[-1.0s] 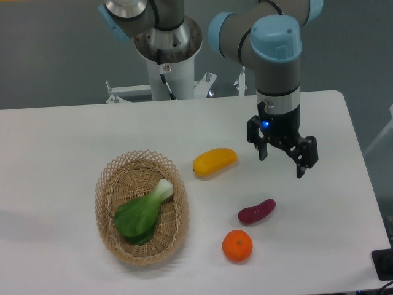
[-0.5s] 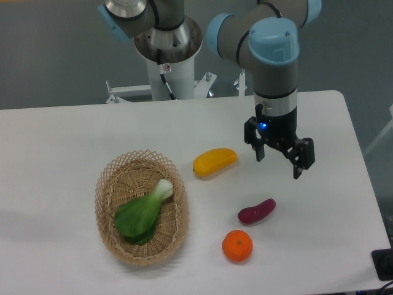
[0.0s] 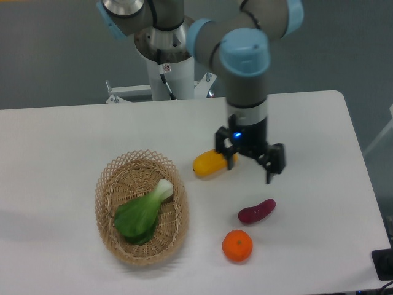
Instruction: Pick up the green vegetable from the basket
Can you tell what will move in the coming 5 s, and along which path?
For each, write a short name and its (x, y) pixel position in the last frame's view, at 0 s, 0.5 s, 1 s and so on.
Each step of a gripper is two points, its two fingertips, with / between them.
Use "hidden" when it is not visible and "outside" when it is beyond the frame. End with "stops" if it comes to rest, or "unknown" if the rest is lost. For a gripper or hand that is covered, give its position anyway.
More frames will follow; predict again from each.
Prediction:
green bok choy: (142, 214) (142, 214) (142, 214) (142, 214) (142, 214) (142, 214) (141, 213) (139, 213) (138, 215) (146, 215) (187, 204)
gripper: (269, 179)/(233, 166) (213, 192)/(178, 182) (189, 193)/(156, 181) (171, 199)/(142, 184) (164, 200)/(139, 184) (164, 203)/(139, 186) (162, 202)/(143, 190) (159, 201)/(147, 193) (157, 203)/(147, 197) (162, 202)/(151, 196) (200, 192)/(188, 186)

